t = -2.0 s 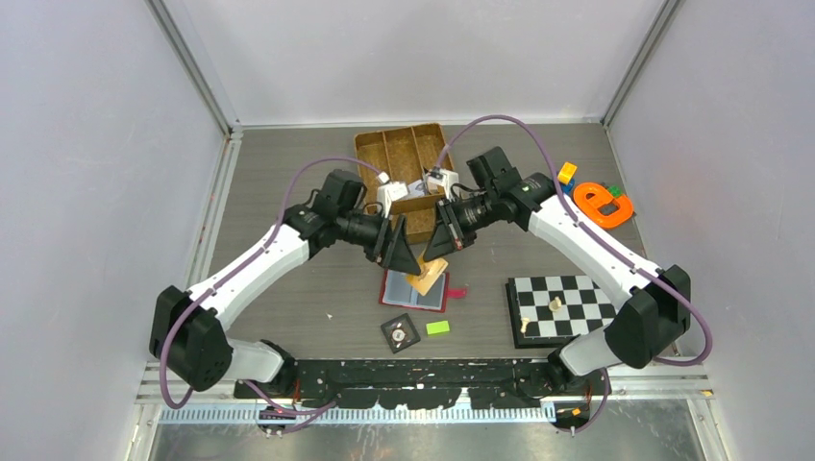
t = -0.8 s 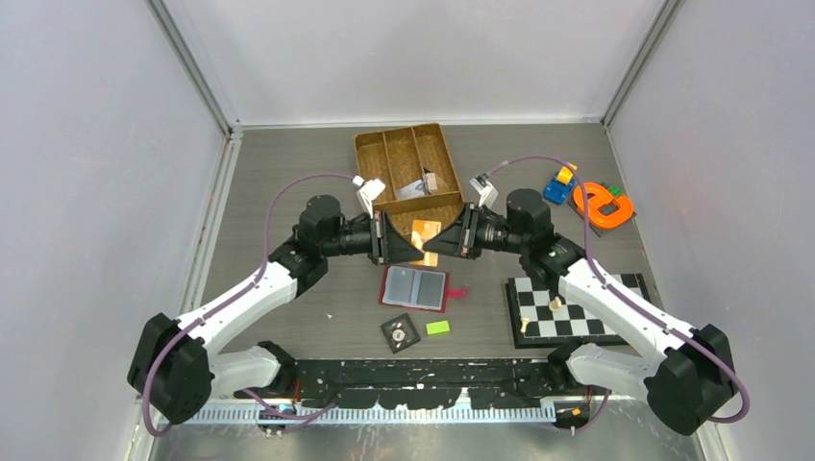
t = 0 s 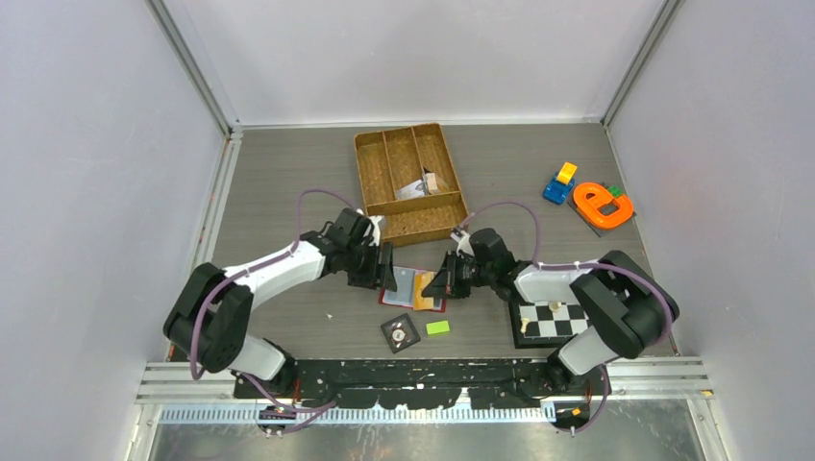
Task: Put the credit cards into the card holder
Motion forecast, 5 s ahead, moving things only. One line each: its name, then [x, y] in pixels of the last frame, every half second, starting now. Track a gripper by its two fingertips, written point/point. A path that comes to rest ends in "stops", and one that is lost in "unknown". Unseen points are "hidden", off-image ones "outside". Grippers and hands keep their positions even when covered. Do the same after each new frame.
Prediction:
orange credit card: [425, 292] [423, 292] [422, 289] [421, 287] [419, 285] [420, 286] [420, 287] [417, 287] [422, 285] [431, 283] [443, 284]
red card holder: [413, 289] [413, 289] [413, 288] [413, 288] [413, 288] [413, 288] [413, 288] [413, 288] [422, 287] [433, 286] [445, 287]
robot's right gripper: [424, 293]/[424, 293] [422, 295]/[422, 295] [421, 293]/[421, 293] [420, 288]/[421, 288] [419, 287]/[419, 287] [419, 287]/[419, 287] [419, 289]/[420, 289] [416, 289]/[416, 289] [411, 284]/[415, 287] [417, 280]/[429, 285] [436, 282]/[456, 288]

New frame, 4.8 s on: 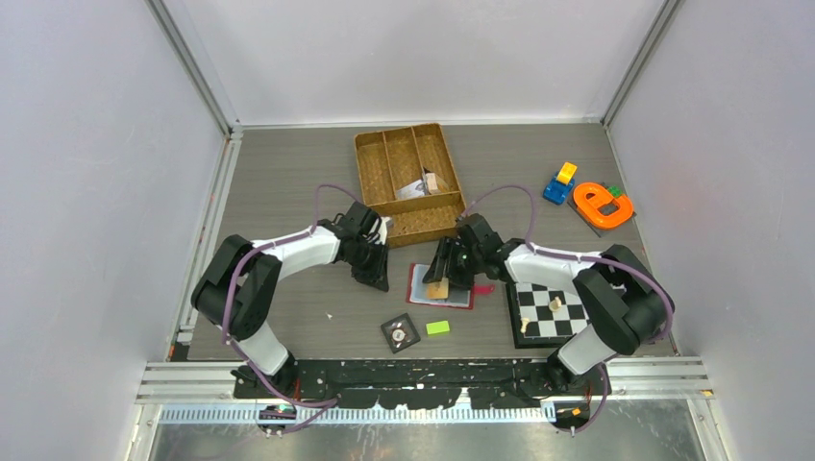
orange credit card: [438, 283] [447, 284] [452, 285] [448, 284] [452, 286] [455, 286] [455, 286] [454, 288] [454, 295] stops
red card holder: [441, 287] [449, 288] [453, 289] [453, 289] [460, 290] [462, 290] [462, 290] [462, 292] [460, 299] stops
robot's left gripper: [385, 288]/[388, 288] [387, 288]/[390, 288] [407, 286]/[413, 286] [417, 286]/[421, 286] [420, 286]/[423, 286] [419, 284]/[422, 284] [426, 285]/[429, 285] stops
robot's right gripper: [425, 280]/[442, 286] [443, 280]/[467, 284] [448, 280]/[470, 284] [445, 282]/[461, 285] [444, 284]/[463, 287] [451, 263]/[471, 265] [445, 262]/[459, 263] [440, 265]/[452, 266] [438, 270]/[448, 272] stops

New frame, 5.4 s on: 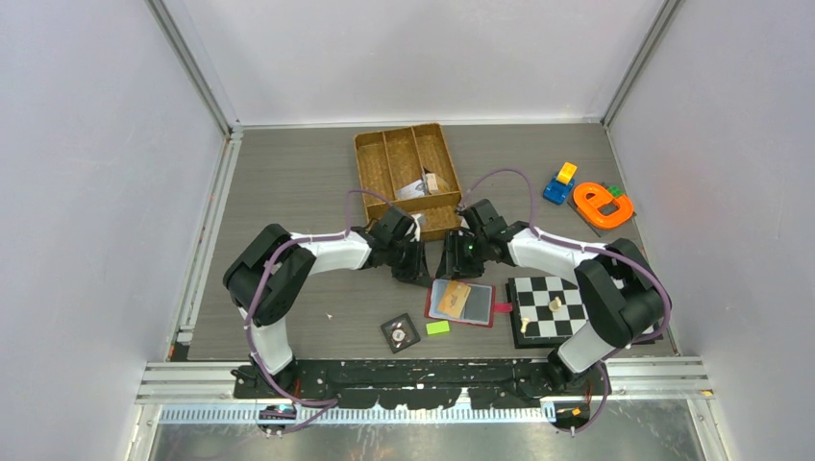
robot's right gripper: [438, 276]/[452, 277] [440, 275]/[454, 276] [437, 278]/[450, 279] [440, 274]/[455, 275] [461, 283]/[477, 287] [457, 286]/[471, 290] [454, 285]/[468, 288] [464, 289]/[479, 293] [460, 284]/[472, 290] stops

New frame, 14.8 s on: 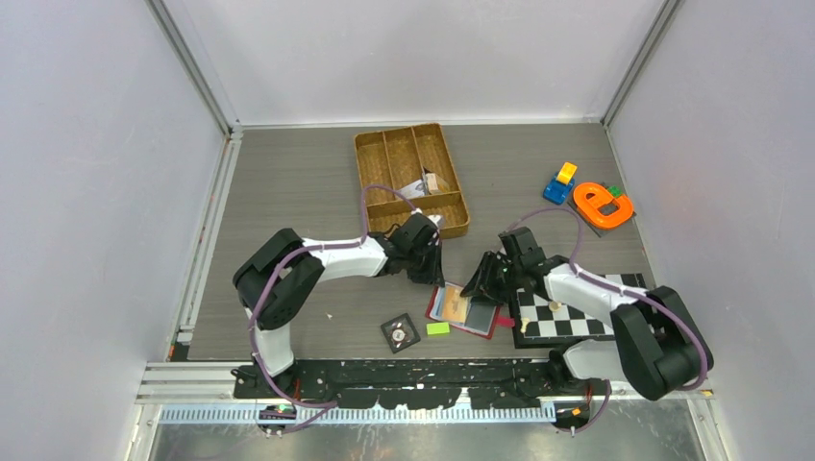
robot's left gripper: [442, 283]/[444, 283] [439, 278]/[449, 279] [432, 290]/[441, 291] [433, 293]/[440, 294] [432, 294]/[438, 295] [431, 294]/[437, 294] [422, 285]/[436, 286] [383, 256]/[411, 257] [348, 223]/[374, 218] [356, 208]/[376, 205] [359, 216]/[375, 213]
robot's right gripper: [463, 294]/[472, 299] [469, 298]/[479, 304] [465, 305]/[470, 309] [459, 306]/[462, 308] [455, 304]/[460, 307] [451, 296]/[457, 300] [451, 282]/[467, 290] [448, 233]/[478, 234] [434, 203]/[461, 202] [418, 184]/[443, 183] [411, 186]/[436, 185]

